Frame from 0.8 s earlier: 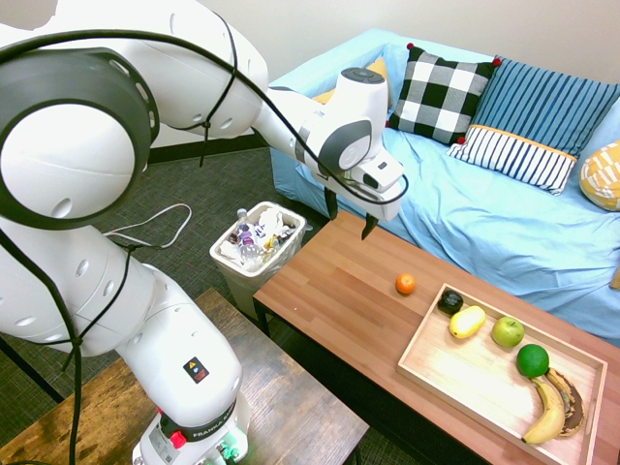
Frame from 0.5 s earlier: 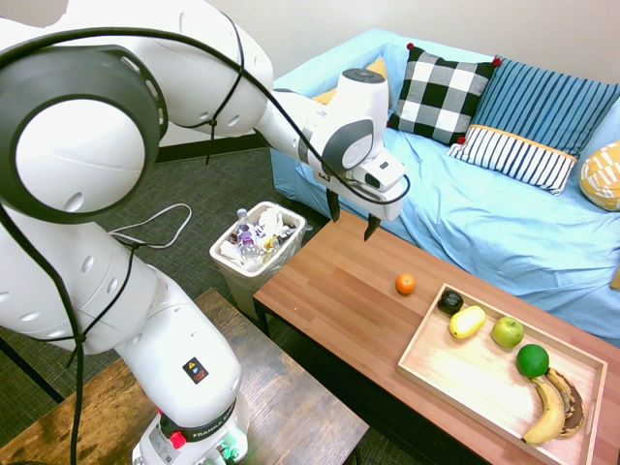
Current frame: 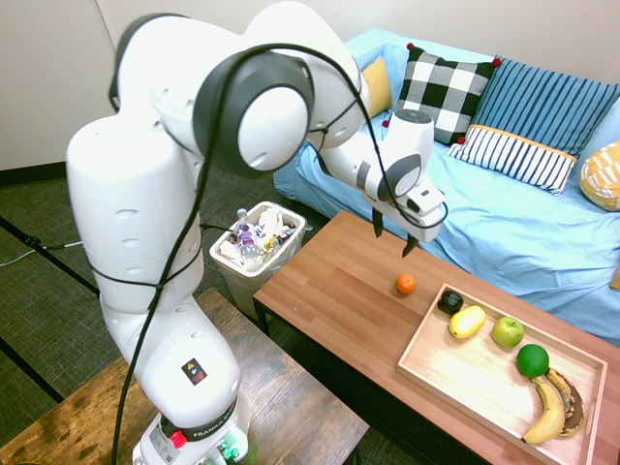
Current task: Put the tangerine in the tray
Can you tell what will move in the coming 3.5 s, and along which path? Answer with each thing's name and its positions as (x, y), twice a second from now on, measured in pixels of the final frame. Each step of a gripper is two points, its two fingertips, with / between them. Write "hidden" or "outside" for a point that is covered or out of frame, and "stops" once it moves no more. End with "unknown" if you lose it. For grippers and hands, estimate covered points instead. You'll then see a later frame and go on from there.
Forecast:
orange tangerine: (405, 284) (405, 284) (405, 284) (405, 283) (413, 277) (441, 297) (469, 348) (472, 373)
robot gripper: (378, 237)/(403, 257) (391, 258)/(413, 279) (392, 268)/(412, 288) (393, 277)/(411, 296) (404, 274)/(418, 288) (434, 294)/(446, 308) (462, 345)/(473, 361) (466, 369)/(476, 385)

